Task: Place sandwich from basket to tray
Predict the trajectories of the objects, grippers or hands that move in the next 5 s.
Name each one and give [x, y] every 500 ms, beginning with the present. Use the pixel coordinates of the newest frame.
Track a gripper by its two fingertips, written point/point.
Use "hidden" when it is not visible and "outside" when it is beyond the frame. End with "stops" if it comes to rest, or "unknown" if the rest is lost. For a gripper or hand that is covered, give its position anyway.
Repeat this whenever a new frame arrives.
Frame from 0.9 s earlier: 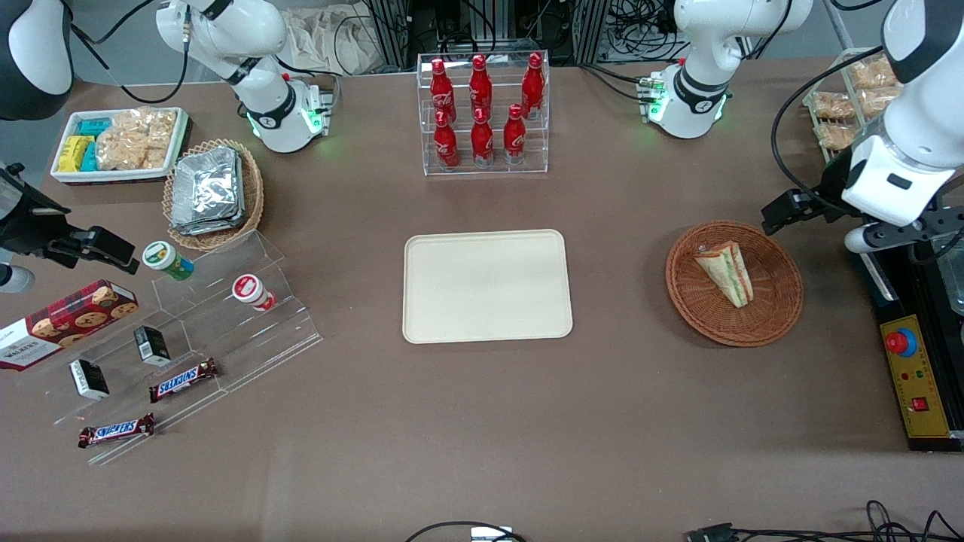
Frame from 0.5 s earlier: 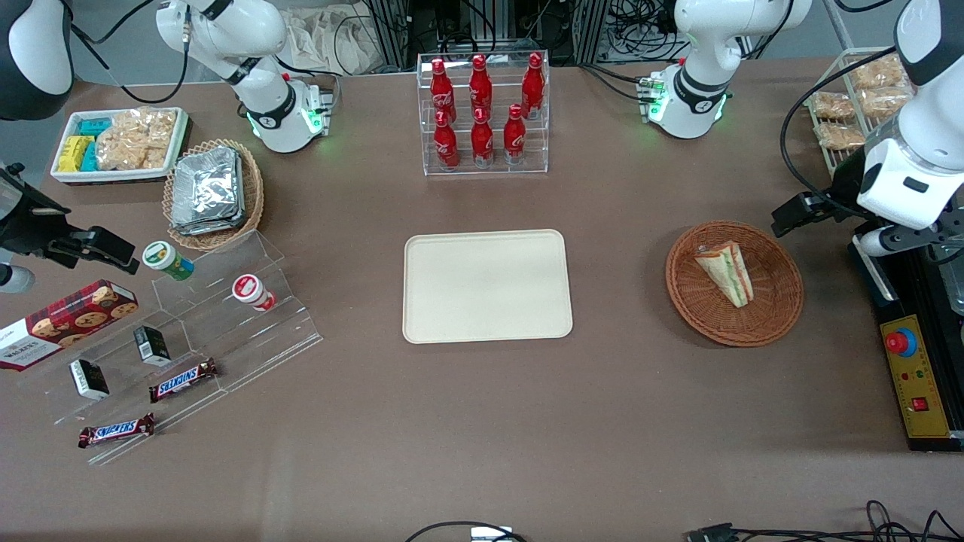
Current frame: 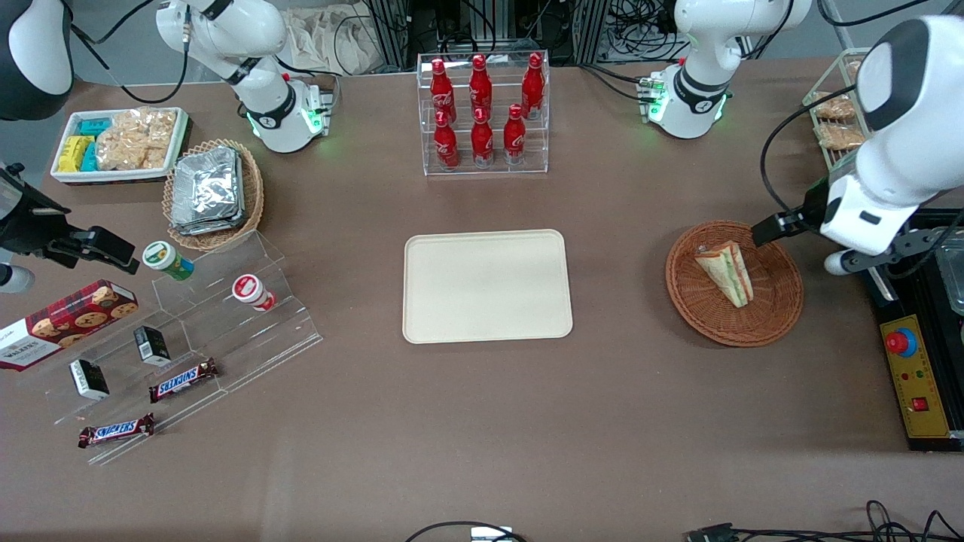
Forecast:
wrapped triangular sandwich: [728, 273] [728, 273] [728, 273] [728, 273] [725, 274] [756, 264] [804, 251] [718, 252] [602, 260] [561, 273] [547, 282]
gripper: [756, 242]/[806, 227] [730, 267]/[770, 251] [716, 271]/[751, 256] [703, 276]/[735, 262] [713, 272]/[724, 267] [742, 261]/[750, 257] [805, 239]/[816, 236] [725, 237]/[738, 236] [581, 219]/[592, 218] [542, 257]/[551, 256] [535, 274]/[544, 274]

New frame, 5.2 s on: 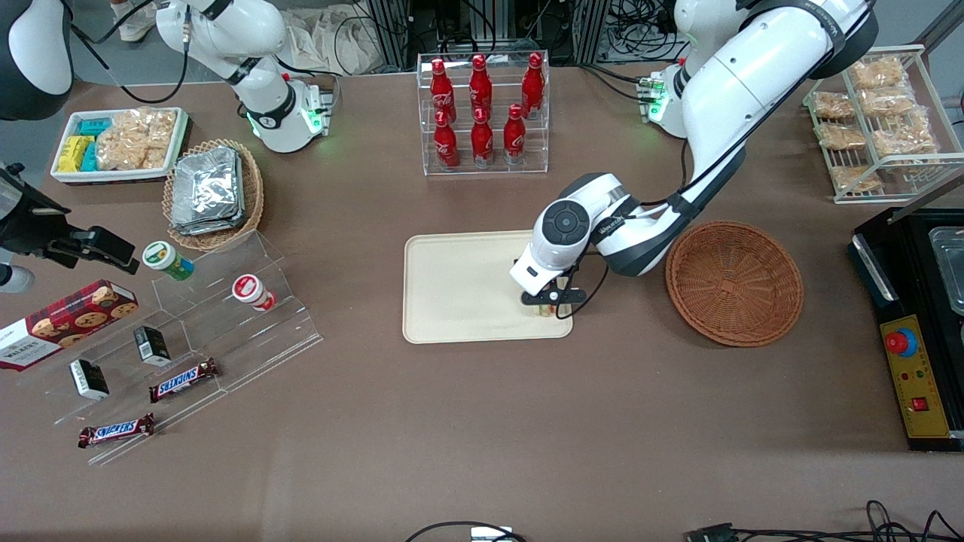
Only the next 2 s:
gripper: [537, 275]/[545, 274] [530, 275]/[555, 274] [538, 278]/[578, 273] [607, 276]/[656, 262] [758, 261]/[811, 246]

